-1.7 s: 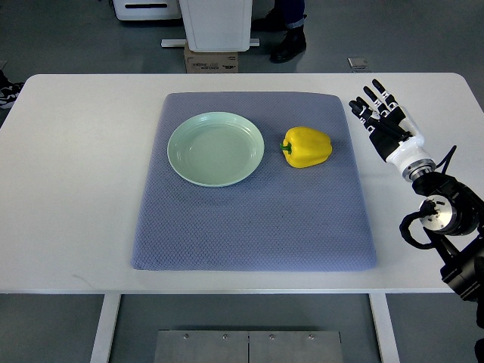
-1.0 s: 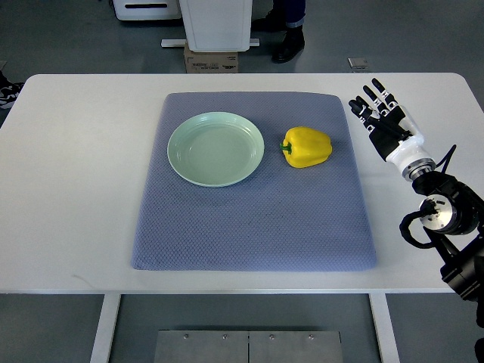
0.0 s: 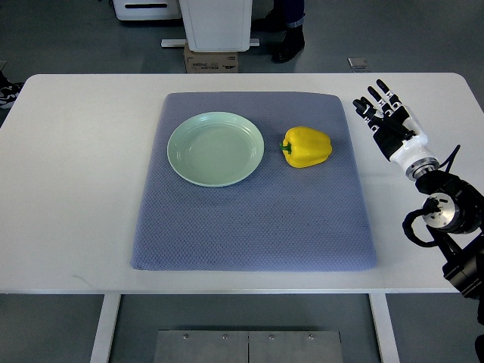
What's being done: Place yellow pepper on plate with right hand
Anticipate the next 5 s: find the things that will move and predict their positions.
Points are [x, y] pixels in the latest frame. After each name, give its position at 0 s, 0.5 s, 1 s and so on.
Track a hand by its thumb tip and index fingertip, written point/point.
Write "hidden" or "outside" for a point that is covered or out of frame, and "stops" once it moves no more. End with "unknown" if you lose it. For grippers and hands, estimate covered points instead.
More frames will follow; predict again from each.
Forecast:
right robot hand: [355, 102]/[378, 81] [357, 101]/[382, 79] [360, 100]/[385, 77] [361, 97]/[386, 70] [348, 101]/[371, 62] [326, 119]/[343, 68] [312, 136]/[320, 80] [298, 153]/[297, 92] [292, 167]/[286, 107] [295, 167]/[287, 117] [297, 164]/[288, 123]

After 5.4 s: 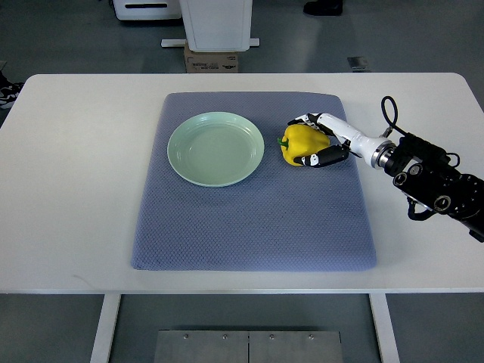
yellow bell pepper: [304, 144] [283, 116] [238, 126] [219, 139] [218, 151] [223, 152] [225, 154] [228, 156] stops
right robot hand: [294, 160]/[288, 123] [272, 130]/[269, 92] [228, 142]/[222, 102] [208, 154]/[201, 116] [206, 166]/[200, 129] [211, 166]/[207, 130] [212, 168]/[208, 132] [216, 171]/[210, 128] [223, 164]/[227, 105] [243, 129]/[261, 76] [285, 98]/[314, 58]

